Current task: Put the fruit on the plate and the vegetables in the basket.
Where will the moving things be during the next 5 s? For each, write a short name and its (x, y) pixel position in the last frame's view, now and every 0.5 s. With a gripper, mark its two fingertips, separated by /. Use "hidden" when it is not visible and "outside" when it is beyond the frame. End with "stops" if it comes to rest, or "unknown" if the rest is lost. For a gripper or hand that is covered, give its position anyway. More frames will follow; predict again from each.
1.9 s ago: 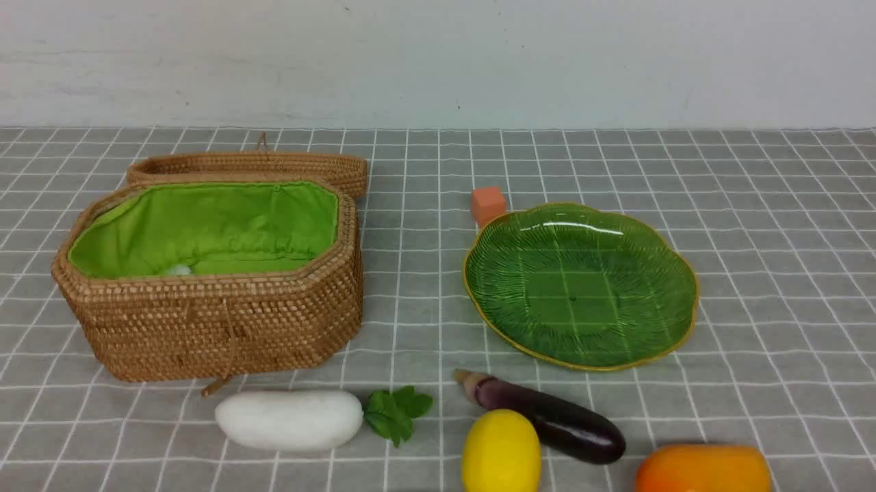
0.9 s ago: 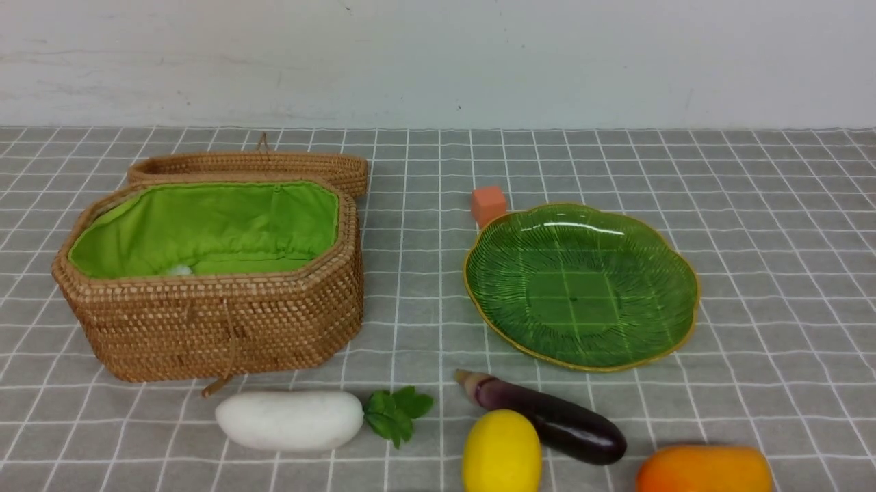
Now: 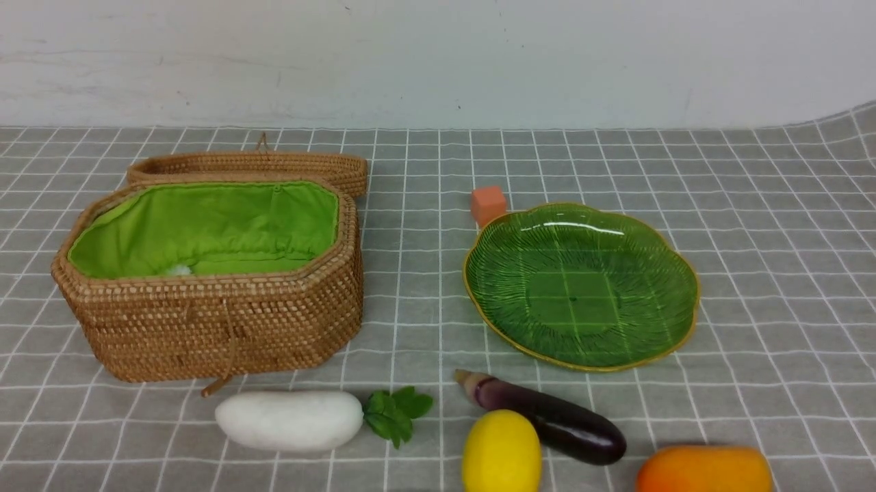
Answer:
white radish with green leaves: (309, 420) (309, 420) (309, 420) (309, 420) (309, 420) (309, 425) (281, 417) (189, 133) (190, 156) (219, 257) (219, 257)
robot's left gripper: outside outside outside (250, 436)/(270, 470) (320, 379)/(333, 459) (311, 405)/(323, 468) (288, 406)/(302, 463) (177, 115)/(221, 168) (179, 126)/(228, 182) (182, 221)/(236, 271) outside

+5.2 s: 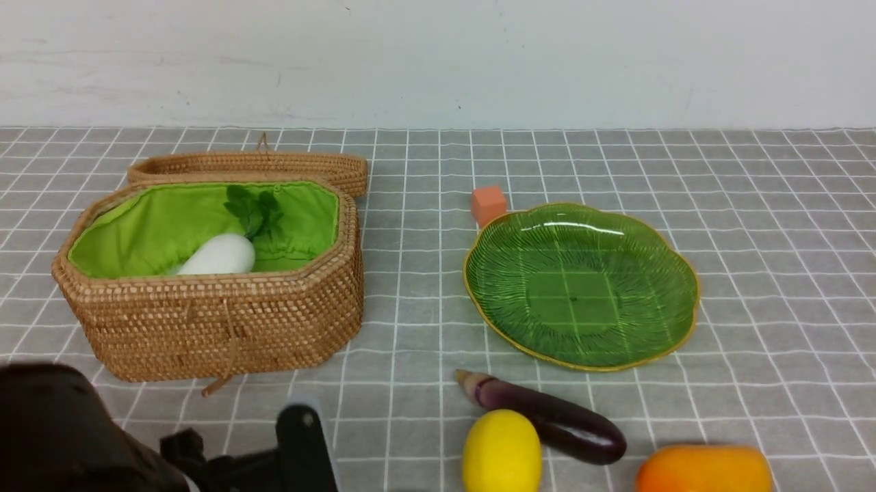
red chili pepper: hidden hidden hidden (215, 165) (255, 249) hidden hidden hidden hidden hidden hidden
robot's left gripper: outside outside (168, 356)/(192, 389) (171, 117)/(201, 143) (189, 168)/(247, 217) (262, 222)/(305, 227) (123, 393)/(146, 395) outside outside outside outside

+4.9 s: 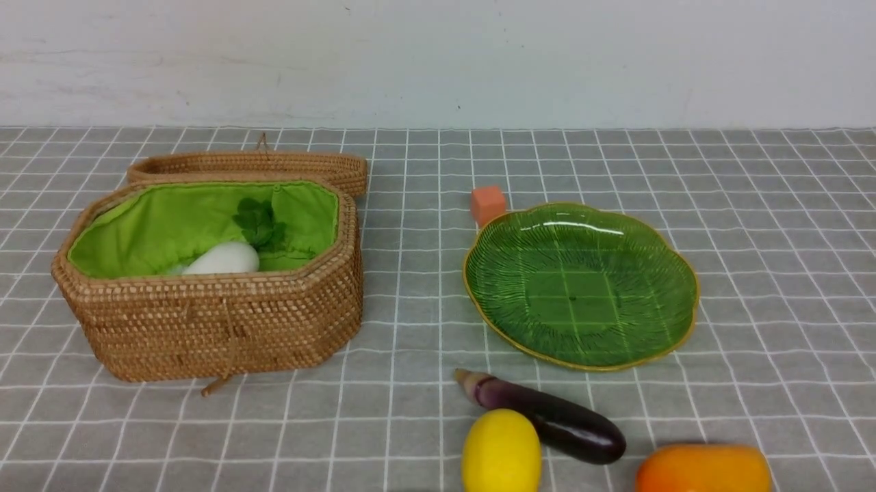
orange mango: (704, 476) (704, 476) (704, 476) (704, 476) (704, 476) (704, 476) (704, 476) (699, 475) (671, 409) (620, 254) (586, 262)
robot's right gripper: outside outside outside outside outside outside outside/(724, 441) outside/(698, 459) (679, 457)/(692, 395) (578, 237)/(620, 219) (567, 259)/(618, 239)

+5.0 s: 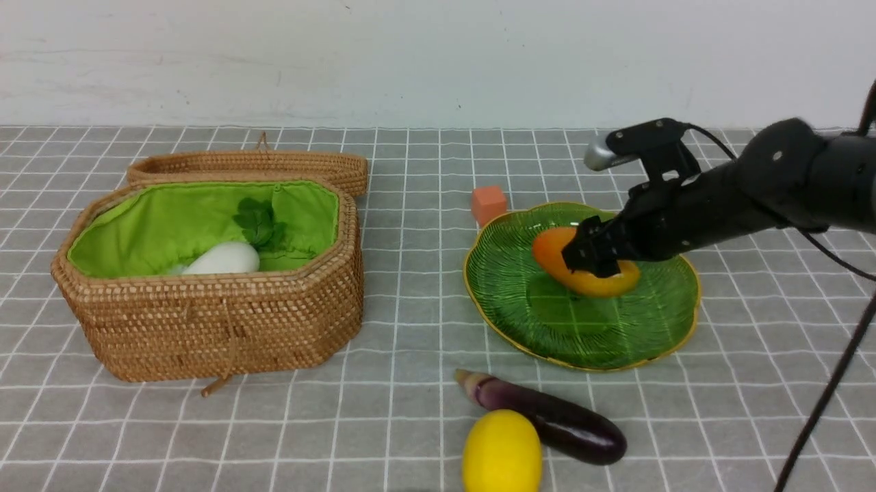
orange mango: (586, 262) (554, 280) (565, 264) stops
purple eggplant: (546, 417) (546, 417) (546, 417) (428, 261) (309, 105) (211, 192) (247, 254) stops
yellow lemon: (502, 455) (502, 455) (502, 455) (502, 455) (502, 455) (502, 455) (502, 455) (504, 437) (510, 391) (515, 346) (549, 269)
robot's right gripper: (567, 259)/(618, 239) (581, 400)/(609, 353) (567, 458)/(590, 408) (564, 402)/(582, 364) (340, 165)/(363, 135) (236, 226)/(267, 191) (283, 273)/(318, 219) (476, 448)/(538, 419) (463, 451)/(528, 442) (466, 455)/(525, 441) (541, 217)/(597, 220)

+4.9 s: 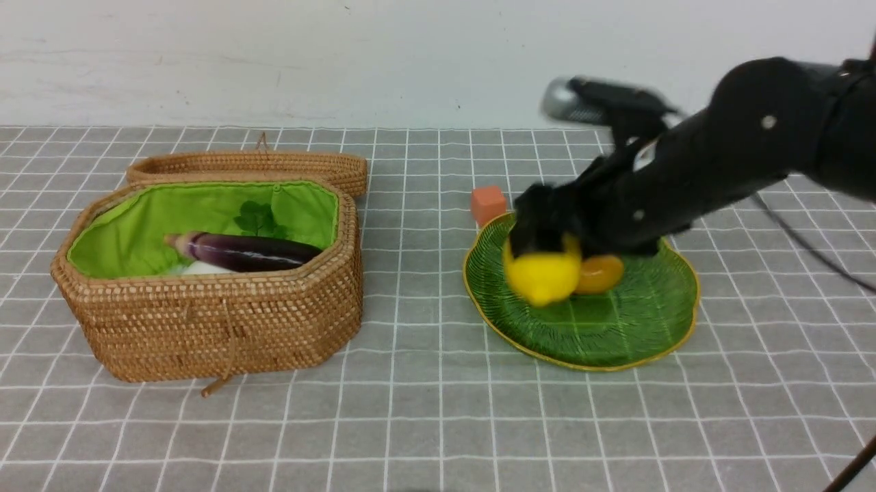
yellow lemon: (542, 265) (575, 283) (578, 310) (579, 306) (582, 310) (583, 309) (583, 312) (582, 314) (586, 305) stops
dark purple round fruit: hidden hidden hidden hidden hidden (549, 440) (593, 261) (572, 280) (539, 321) (504, 265) (513, 277)
robot's right gripper: (513, 248)/(570, 249) (549, 266)/(602, 271) (570, 279)/(634, 278) outside outside (515, 457)/(562, 409) (559, 258)/(608, 237) (545, 281)/(592, 260) (552, 258)/(605, 235) (600, 253)/(646, 230) (839, 338)/(839, 338)

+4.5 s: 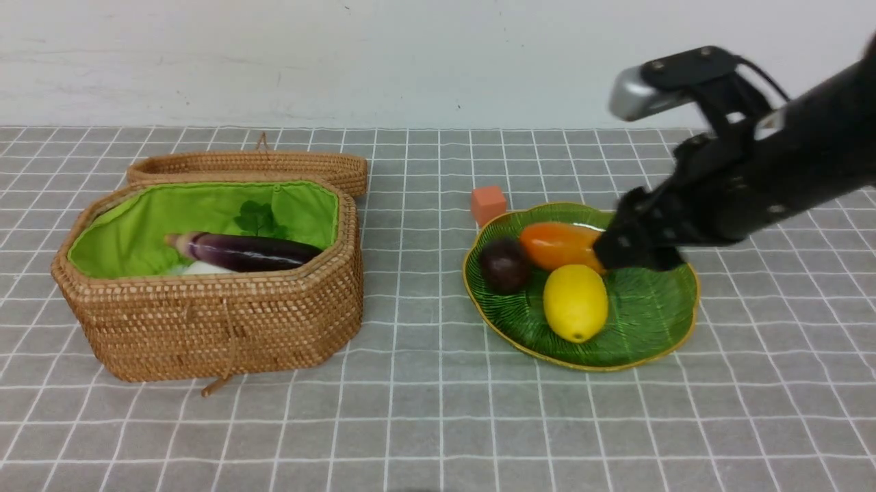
dark purple round fruit: (504, 265) (513, 277) (522, 290) (528, 298) stops
robot's right gripper: (600, 253)/(646, 230) (839, 338)/(839, 338) outside outside outside outside outside stops

